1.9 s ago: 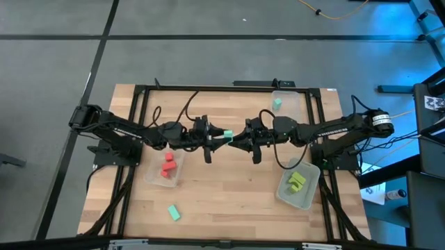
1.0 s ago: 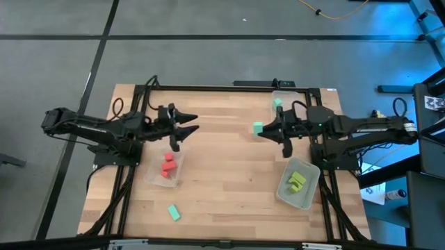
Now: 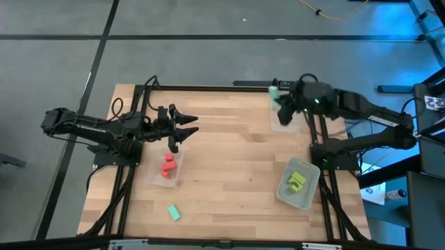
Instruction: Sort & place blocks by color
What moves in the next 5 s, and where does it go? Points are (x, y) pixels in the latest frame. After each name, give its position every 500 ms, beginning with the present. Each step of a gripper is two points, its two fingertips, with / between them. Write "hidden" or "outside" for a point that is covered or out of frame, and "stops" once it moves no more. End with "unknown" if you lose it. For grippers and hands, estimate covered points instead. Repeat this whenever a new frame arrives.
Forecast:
small teal block: (273, 92) hidden hidden hidden (286, 114) stops
robot's left gripper: (198, 119)/(199, 128) (198, 118)/(198, 127) (197, 116)/(198, 125) (197, 115)/(198, 124) (197, 115)/(198, 124) (197, 116)/(197, 125) (197, 120)/(197, 130) (198, 123)/(196, 133) (198, 125)/(196, 134) (199, 126)/(197, 136) (198, 128)/(197, 138)
robot's right gripper: (274, 101)/(275, 99) (289, 113)/(291, 112) (286, 115)/(288, 115) (284, 114)/(288, 114) (283, 109)/(289, 109) (274, 113)/(273, 109) (279, 124)/(276, 117) stops

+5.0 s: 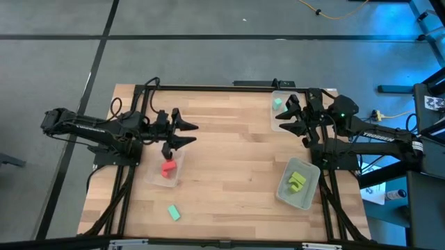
long teal rectangular block: (174, 212) (174, 212) (174, 212) (174, 212) hidden hidden hidden hidden hidden (206, 153) (215, 113)
robot's left gripper: (198, 128)/(197, 138) (198, 128)/(196, 138) (198, 126)/(196, 136) (193, 172)/(186, 183) (182, 216)/(173, 224) (182, 217)/(173, 225) (181, 213)/(172, 220) (178, 212)/(170, 219) (180, 210)/(176, 214) (207, 145)/(209, 152) (217, 109)/(217, 114)
robot's right gripper: (280, 125)/(276, 117) (280, 125)/(276, 117) (279, 125)/(276, 118) (279, 126)/(275, 118) (278, 126)/(275, 119) (278, 126)/(275, 119) (278, 126)/(275, 119) (278, 126)/(275, 119) (278, 126)/(275, 119) (274, 121)/(271, 115) (256, 116)/(254, 111)

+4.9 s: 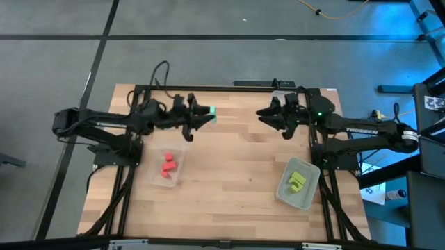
long teal rectangular block: (213, 115) (224, 107) (234, 111) (236, 117) (236, 116) (230, 122) (214, 134) (195, 135) (195, 129) stops
robot's left gripper: (214, 111)/(214, 116) (225, 102)/(225, 107) (236, 108)/(236, 113) (239, 114)/(239, 119) (238, 113)/(238, 118) (238, 113)/(238, 119) (233, 107)/(233, 117) (233, 108)/(233, 118) (221, 108)/(224, 117) (201, 123)/(198, 132) (195, 127)/(191, 135)
robot's right gripper: (259, 118)/(257, 113) (245, 117)/(243, 109) (238, 130)/(234, 118) (235, 127)/(233, 115) (234, 128)/(233, 119) (234, 127)/(233, 121) (242, 118)/(242, 117) (242, 120)/(242, 120) (249, 121)/(249, 121) stops

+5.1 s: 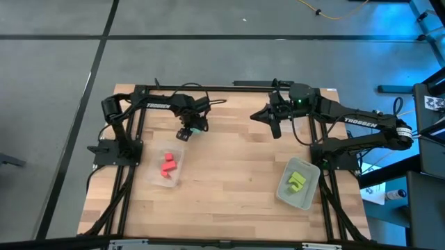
long teal rectangular block: (195, 129) (195, 129) (195, 130) (207, 125) (227, 117) (242, 112) (245, 110) stops
robot's left gripper: (194, 126)/(190, 135) (194, 126)/(189, 134) (192, 128)/(189, 133) (201, 115)/(200, 120) (231, 109)/(232, 114) (240, 114)/(241, 119) (245, 110)/(246, 116) stops
robot's right gripper: (251, 118)/(251, 118) (251, 118)/(251, 117) (251, 118)/(251, 117) (250, 116)/(250, 116) (247, 119)/(247, 111) (244, 119)/(242, 103) (245, 120)/(242, 104) (244, 119)/(241, 104) (244, 121)/(240, 105) (244, 122)/(240, 106) (243, 117)/(240, 101)

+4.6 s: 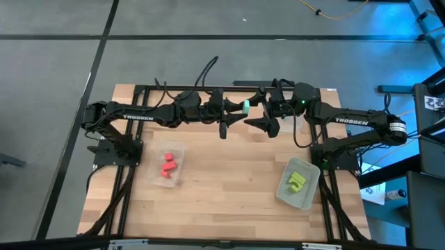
long teal rectangular block: (246, 107) (246, 107) (246, 106) (246, 109) (247, 111) (259, 109) (268, 106) (273, 98) (278, 98) (282, 108) (283, 117)
robot's left gripper: (247, 108)/(247, 114) (247, 109)/(248, 114) (247, 107)/(248, 112) (247, 112)/(248, 117) (247, 112)/(248, 118) (235, 107)/(236, 117) (205, 96)/(206, 106) (200, 92)/(202, 101) (200, 91)/(202, 100) stops
robot's right gripper: (244, 122)/(240, 105) (243, 116)/(240, 101) (244, 119)/(240, 103) (243, 119)/(240, 106) (242, 116)/(241, 110) (251, 111)/(249, 105) (267, 108)/(266, 102) (263, 98)/(265, 93) (281, 109)/(285, 107) (280, 116)/(285, 115) (278, 117)/(283, 117)

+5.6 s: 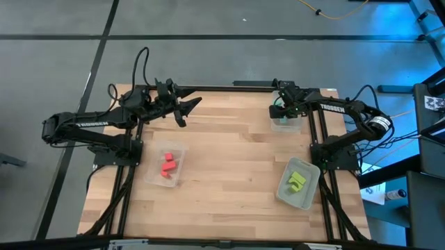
robot's left gripper: (198, 88)/(202, 97) (198, 88)/(202, 97) (198, 89)/(201, 98) (198, 91)/(201, 101) (200, 95)/(200, 105) (200, 99)/(200, 110) (190, 110)/(189, 117) (169, 122)/(169, 122) (168, 132)/(168, 132) (173, 138)/(173, 138) (174, 141)/(174, 141)
robot's right gripper: (278, 115)/(284, 115) (278, 116)/(284, 115) (278, 111)/(284, 111) (273, 105)/(277, 103) (277, 105)/(274, 98) (277, 109)/(273, 102) (277, 110)/(273, 103) (277, 110)/(273, 103) (277, 109)/(273, 103) (284, 109)/(279, 103) (285, 106)/(281, 100)

